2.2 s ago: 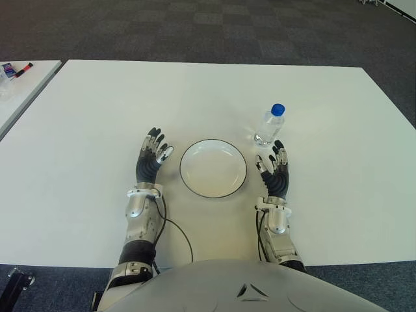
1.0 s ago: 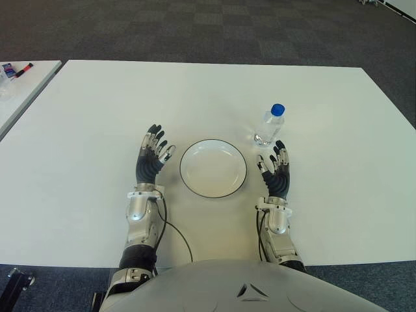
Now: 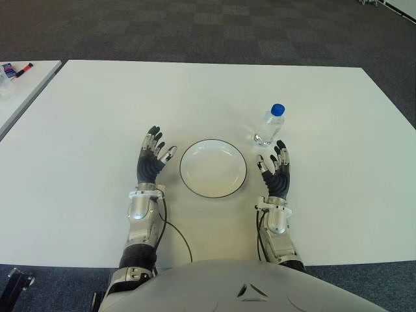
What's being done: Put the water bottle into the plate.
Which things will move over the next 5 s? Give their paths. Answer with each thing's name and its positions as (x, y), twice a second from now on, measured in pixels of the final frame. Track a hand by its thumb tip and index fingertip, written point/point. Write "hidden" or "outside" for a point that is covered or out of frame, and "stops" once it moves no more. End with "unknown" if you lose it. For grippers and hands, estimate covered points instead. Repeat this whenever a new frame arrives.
right robot hand: (259, 155)/(280, 140) (264, 150)/(287, 137) (270, 145)/(293, 134) (272, 139)/(297, 130) (271, 132)/(296, 122) (269, 126)/(295, 116) (266, 127)/(293, 116) (265, 126)/(295, 115) (264, 127)/(293, 115) (261, 129)/(286, 116) (254, 133)/(279, 119)

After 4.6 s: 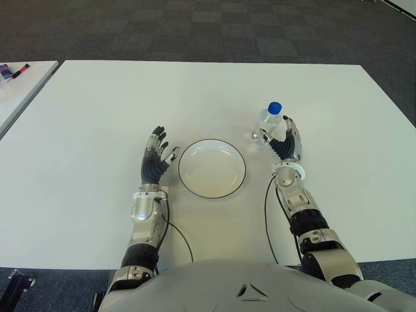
clear water bottle with blue cap: (266, 125) (265, 124) (260, 125) (257, 125) (256, 125) (256, 125) (257, 122) stops
right robot hand: (261, 130)/(285, 116) (253, 134)/(278, 120) (249, 133)/(271, 119) (248, 133)/(268, 119) (248, 132)/(267, 118) (247, 129)/(266, 116) (245, 120)/(266, 108) (245, 119)/(266, 109) (245, 120)/(265, 112) (245, 122)/(265, 113) (245, 124)/(265, 113)

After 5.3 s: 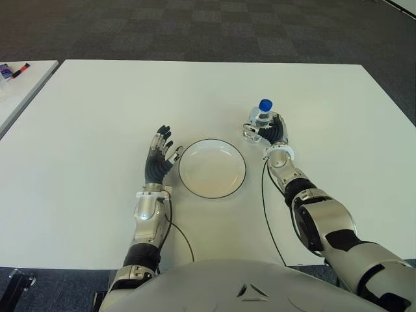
right robot hand: (244, 125)/(265, 113) (245, 126)/(266, 114) (246, 126)/(267, 114) (247, 126)/(269, 114) (247, 125)/(270, 113) (247, 124)/(270, 111) (246, 124)/(270, 110) (244, 124)/(269, 109) (241, 123)/(268, 108) (239, 123)/(267, 107) (235, 131)/(264, 114)

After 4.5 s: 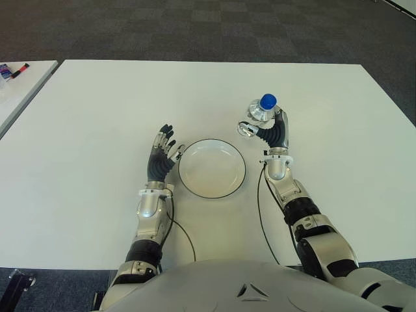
clear water bottle with blue cap: (257, 116) (252, 123) (246, 130) (240, 136) (235, 140) (233, 145) (232, 148) (232, 151) (232, 155) (232, 158) (233, 158)
right robot hand: (239, 123)/(267, 107) (235, 131)/(264, 114) (231, 139)/(260, 121) (226, 146)/(256, 126) (221, 151)/(252, 129) (219, 156)/(248, 133) (219, 159)/(246, 136) (218, 162)/(246, 138) (219, 164)/(246, 142) stops

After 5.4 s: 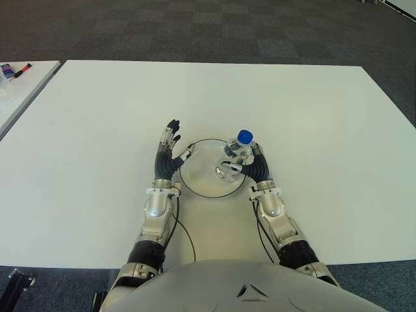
right robot hand: (222, 163)/(247, 143) (222, 162)/(248, 142) (223, 163)/(248, 143) (226, 165)/(250, 144) (226, 166)/(250, 144) (228, 164)/(243, 138) (229, 162)/(238, 134) (230, 162)/(239, 133) (230, 161)/(240, 129) stops

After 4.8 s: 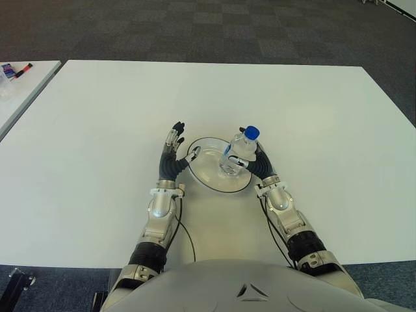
white plate with dark rim: (220, 165) (221, 165) (222, 165) (222, 165) (222, 166) (224, 165) (226, 164) (226, 163) (227, 162) stops
right robot hand: (229, 158)/(240, 129) (229, 158)/(240, 128) (228, 159)/(240, 128) (228, 159)/(240, 127) (228, 159)/(240, 127) (229, 158)/(242, 125) (230, 157)/(244, 124) (231, 158)/(246, 123) (235, 157)/(249, 121) (238, 157)/(252, 118) (240, 157)/(254, 117)

